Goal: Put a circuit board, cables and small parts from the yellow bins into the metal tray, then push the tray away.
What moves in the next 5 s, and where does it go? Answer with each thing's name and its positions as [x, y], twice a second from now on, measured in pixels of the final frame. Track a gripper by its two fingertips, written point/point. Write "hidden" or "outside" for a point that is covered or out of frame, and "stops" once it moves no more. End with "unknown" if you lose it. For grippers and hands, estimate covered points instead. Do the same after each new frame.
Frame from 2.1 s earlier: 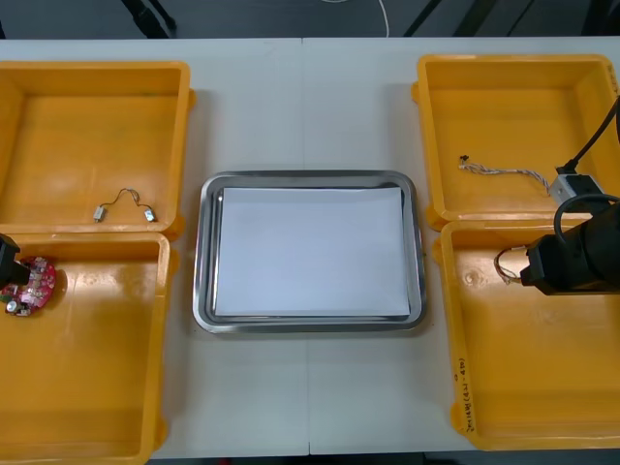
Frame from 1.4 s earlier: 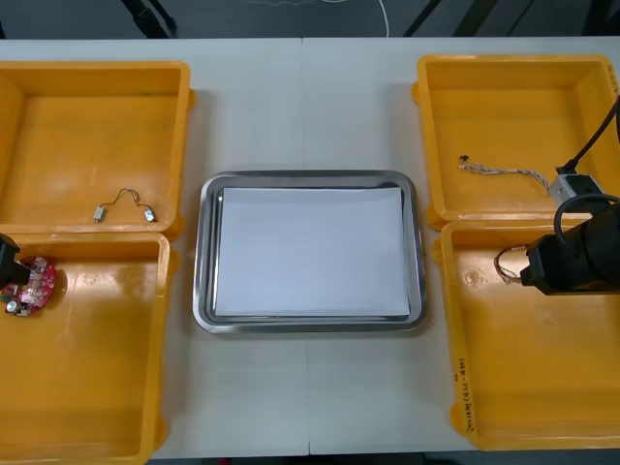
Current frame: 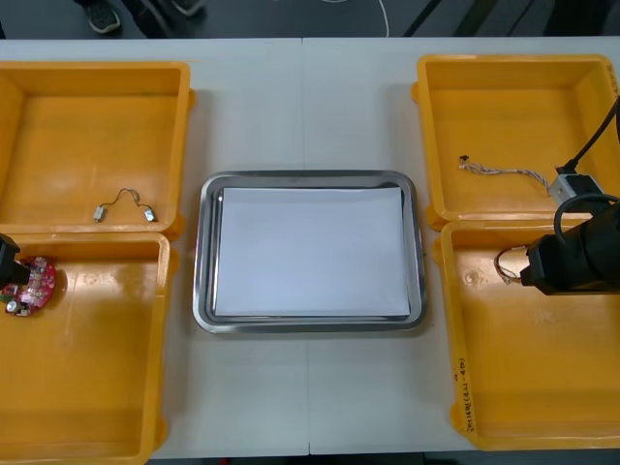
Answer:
robot's left gripper: [32, 278]/outside [32, 278]/outside [32, 278]/outside [32, 278]/outside [32, 278]/outside [32, 278]/outside [32, 278]/outside [32, 278]/outside [31, 286]/outside [19, 296]/outside [10, 294]/outside
robot's right gripper: [518, 282]/[553, 281] [518, 282]/[553, 281] [518, 282]/[553, 281] [518, 282]/[553, 281] [518, 282]/[553, 281] [518, 282]/[553, 281] [518, 282]/[553, 281] [518, 282]/[553, 281] [518, 282]/[553, 281] [543, 298]/[580, 304] [562, 275]/[598, 298]

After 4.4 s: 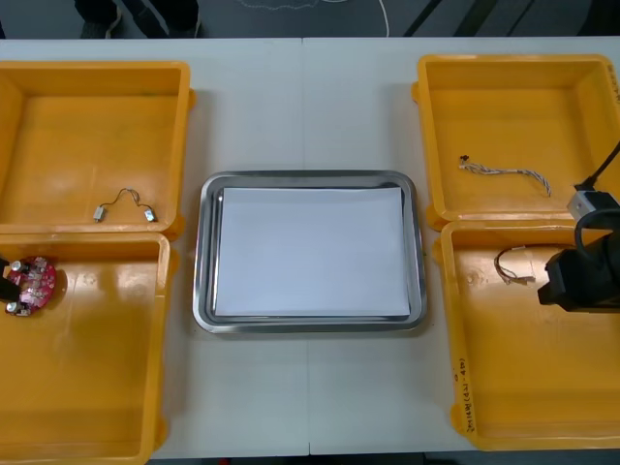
red round circuit board: [29, 286] [29, 286] [29, 286] [29, 286] [29, 286] [29, 286] [29, 286] [29, 286] [33, 290] [39, 296] [41, 296]
red and black cable: [535, 262] [535, 262] [535, 262] [535, 262] [535, 262] [535, 262] [535, 262] [535, 262] [536, 266] [542, 287] [551, 323]
robot's left gripper: [22, 295]/outside [9, 298]/outside [14, 284]/outside [17, 297]/outside [37, 309]/[11, 300] [34, 307]/[7, 298] [37, 308]/[10, 299] [28, 305]/[21, 303] [30, 308]/[23, 306] [27, 325]/[27, 325] [31, 345]/[17, 337]
robot's right gripper: [535, 300]/[571, 301] [557, 280]/[594, 299] [581, 258]/[607, 289] [568, 247]/[585, 280] [562, 255]/[577, 286] [544, 255]/[557, 287] [524, 268]/[535, 298] [509, 277]/[519, 306] [511, 285]/[512, 288] [518, 305]/[520, 308] [548, 343]/[550, 347]

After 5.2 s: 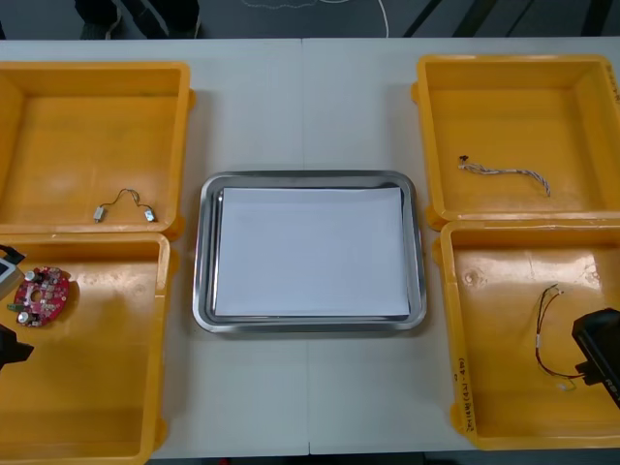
red round circuit board: [42, 296] [42, 296] [42, 296] [43, 296] [44, 298] [46, 301] [46, 306] [45, 317] [46, 336] [60, 340] [65, 342]
red and black cable: [555, 338] [560, 335] [564, 332] [569, 328] stops
robot's left gripper: [35, 349]/[9, 333] [34, 325]/[9, 311] [56, 316]/[32, 305] [54, 319]/[30, 308] [49, 321]/[31, 313] [43, 320]/[36, 317] [42, 329]/[35, 326] [36, 346]/[29, 342] [35, 358]/[29, 354] [52, 362]/[45, 358] [63, 366]/[38, 351]
robot's right gripper: [573, 374]/[575, 377] [594, 377]/[596, 381] [601, 365]/[603, 369] [592, 348]/[613, 382] [594, 351]/outside [582, 335]/[618, 344] [565, 326]/[600, 331] [553, 337]/[586, 336] [543, 342]/[575, 342] [535, 340]/[566, 341] [531, 337]/[561, 336]

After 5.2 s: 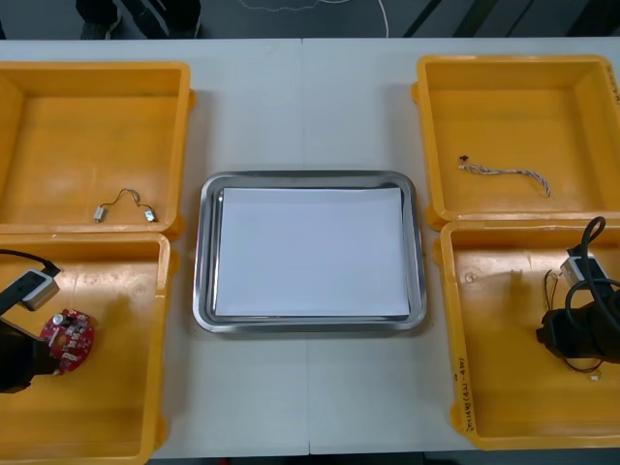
red round circuit board: [65, 342] [65, 342] [65, 342] [65, 342] [65, 342] [65, 342] [65, 342] [65, 342] [65, 342] [65, 354] [60, 354]
red and black cable: [569, 328] [569, 328] [569, 325] [569, 311] [543, 283] [505, 260] [485, 257] [472, 253] [467, 258] stops
robot's left gripper: [59, 363]/[34, 348] [43, 353]/[14, 344] [41, 332]/[6, 344] [37, 322]/[6, 345] [38, 324]/[7, 347] [52, 321]/[21, 342] [52, 325]/[22, 346] [58, 328]/[29, 350] [60, 331]/[35, 348] [49, 340]/[46, 341] [40, 332]/[38, 334]
robot's right gripper: [533, 336]/[558, 336] [544, 333]/[545, 333] [543, 334]/[545, 334] [558, 321]/[559, 321] [532, 294]/[534, 294] [492, 270]/[493, 270] [470, 264]/[472, 264] [459, 264]/[461, 264] [457, 269]/[458, 268] stops

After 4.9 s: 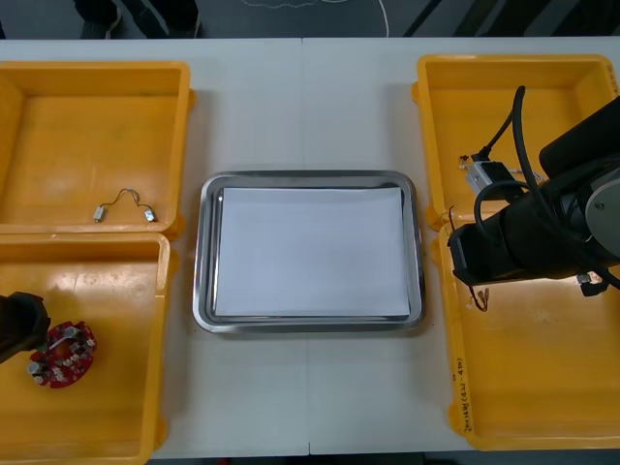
red round circuit board: [63, 355] [46, 352] [38, 315] [63, 264] [110, 249] [159, 254] [208, 260] [241, 271] [253, 280] [254, 285] [255, 285]
robot's left gripper: [45, 336]/[43, 338] [25, 326]/[22, 328] [14, 292]/[11, 293] [38, 236]/[35, 237] [105, 217]/[102, 217] [176, 222]/[173, 223] [211, 225]/[209, 225] [235, 246]/[232, 245] [251, 255]/[248, 255] [248, 261]/[246, 261] [264, 259]/[234, 255]

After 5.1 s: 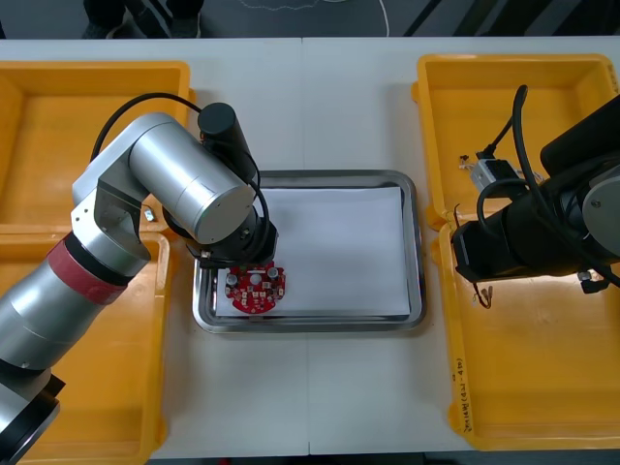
red and black cable: [470, 258] [470, 258] [469, 258] [466, 259] [426, 256] [377, 267] [351, 277] [335, 283] stops
robot's left gripper: [264, 259]/[234, 255] [246, 235]/[214, 233] [195, 177]/[161, 181] [114, 152]/[79, 159] [82, 163]/[49, 168] [98, 162]/[67, 165] [115, 186]/[86, 188] [122, 195]/[94, 197] [122, 204]/[94, 206] [121, 210]/[93, 212] [109, 210]/[103, 210]
robot's right gripper: [460, 267]/[462, 267] [460, 267]/[462, 267] [460, 267]/[461, 267] [457, 269]/[459, 269] [424, 270]/[425, 269] [383, 270]/[384, 269] [366, 286]/[367, 285] [337, 281]/[338, 280] [332, 283]/[332, 282] [333, 297]/[334, 267] [339, 291]/[342, 260]

